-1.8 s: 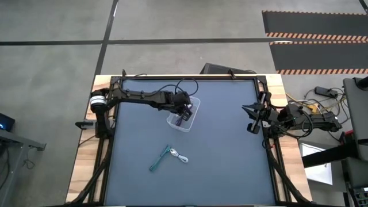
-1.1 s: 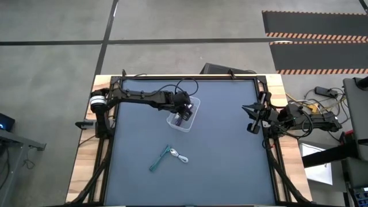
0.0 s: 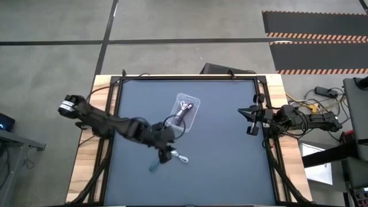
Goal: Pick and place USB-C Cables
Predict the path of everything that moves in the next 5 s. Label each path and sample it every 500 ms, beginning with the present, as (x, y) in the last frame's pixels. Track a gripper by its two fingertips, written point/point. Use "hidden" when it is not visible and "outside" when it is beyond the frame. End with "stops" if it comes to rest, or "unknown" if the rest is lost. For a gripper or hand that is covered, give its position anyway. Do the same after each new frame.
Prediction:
teal coiled cable: (160, 158) (160, 158) (160, 158) (160, 157) (161, 153) (171, 146) (181, 140) (187, 135) (189, 132) (189, 130) (190, 128)
robot's left gripper: (175, 143)/(176, 149) (162, 152)/(165, 157) (162, 154)/(165, 159) (162, 155)/(163, 156) (164, 154)/(164, 155) (174, 141)/(174, 142) (184, 136)/(184, 137) (189, 132)/(190, 132) (191, 129)/(191, 130) (191, 129)/(191, 130) (190, 127)/(190, 127)
robot's right gripper: (237, 110)/(237, 110) (237, 110)/(237, 110) (237, 110)/(237, 110) (237, 110)/(237, 110) (236, 111)/(236, 111) (229, 114)/(229, 114) (223, 118)/(223, 118) (217, 121)/(217, 121) (206, 126)/(206, 126) (197, 127)/(197, 127) (197, 128)/(197, 120)

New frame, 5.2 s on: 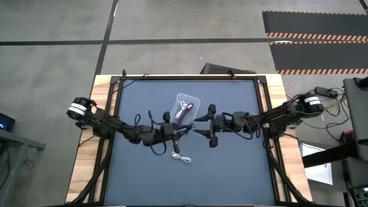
teal coiled cable: (190, 127) (190, 126) (191, 125) (194, 122) (195, 119) (194, 115) hidden hidden hidden hidden hidden
robot's left gripper: (190, 126)/(190, 126) (190, 126)/(190, 126) (189, 123)/(191, 128) (181, 118)/(184, 125) (169, 111)/(171, 117) (167, 110)/(169, 117) (161, 108)/(163, 114) (158, 106)/(160, 113) stops
robot's right gripper: (194, 128)/(194, 119) (187, 126)/(188, 120) (189, 123)/(189, 122) (192, 119)/(192, 119) (193, 117)/(193, 117) (189, 114)/(189, 114) (185, 111)/(185, 111) (181, 109)/(181, 109) (183, 110)/(183, 110) (182, 114)/(181, 114) (182, 116)/(181, 116)

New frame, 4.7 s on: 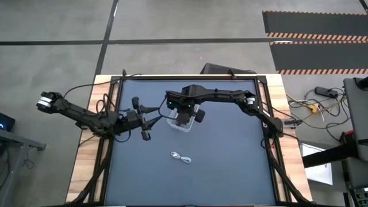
robot's left gripper: (158, 107)/(160, 114) (158, 107)/(160, 114) (158, 107)/(161, 114) (158, 107)/(161, 114) (158, 107)/(161, 114) (158, 107)/(161, 114) (159, 108)/(161, 115) (160, 109)/(162, 116) (167, 118)/(169, 124) (178, 133)/(178, 139) (180, 147)/(181, 153)
robot's right gripper: (182, 115)/(181, 115) (182, 118)/(182, 118) (183, 120)/(183, 120) (183, 121)/(182, 121) (183, 121)/(180, 120) (182, 123)/(179, 121) (187, 128)/(186, 127) (183, 144)/(182, 144) (193, 140)/(193, 140) (206, 134)/(206, 133) (213, 129)/(213, 128)

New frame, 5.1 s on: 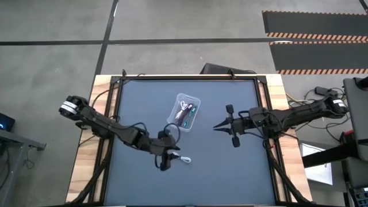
white coiled cable: (181, 157) (181, 157) (181, 157) (181, 157) (182, 157) (182, 156) (186, 145) (190, 133) (189, 113) (185, 112) (185, 112)
robot's left gripper: (181, 150)/(181, 156) (183, 156)/(183, 162) (184, 157)/(183, 163) (183, 157)/(182, 163) (183, 159)/(182, 161) (183, 158)/(183, 159) (184, 154)/(184, 155) (190, 136)/(191, 138) (188, 111)/(189, 112) (186, 105)/(187, 106) (186, 108)/(187, 109)
robot's right gripper: (214, 128)/(214, 127) (222, 124)/(222, 123) (228, 121)/(228, 120) (228, 119)/(228, 119) (228, 119)/(228, 119) (228, 120)/(228, 119) (231, 120)/(231, 119) (234, 119)/(234, 118) stops

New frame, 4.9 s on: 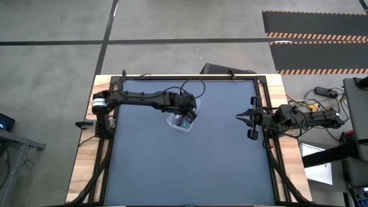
robot's left gripper: (186, 108)/(188, 109) (186, 110)/(187, 111) (185, 111)/(186, 112) (185, 111)/(186, 112) (184, 110)/(187, 113) (187, 111)/(189, 115) (186, 126)/(187, 131) (172, 130)/(172, 130) (155, 125)/(155, 125) (146, 122)/(146, 122) (140, 119)/(140, 119)
robot's right gripper: (235, 118)/(235, 117) (235, 118)/(235, 117) (235, 118)/(235, 117) (235, 118)/(235, 117) (235, 118)/(235, 117) (234, 119)/(234, 118) (236, 118)/(236, 118) (236, 119)/(236, 119) (236, 120)/(236, 119) (239, 118)/(239, 117) (243, 117)/(243, 116)

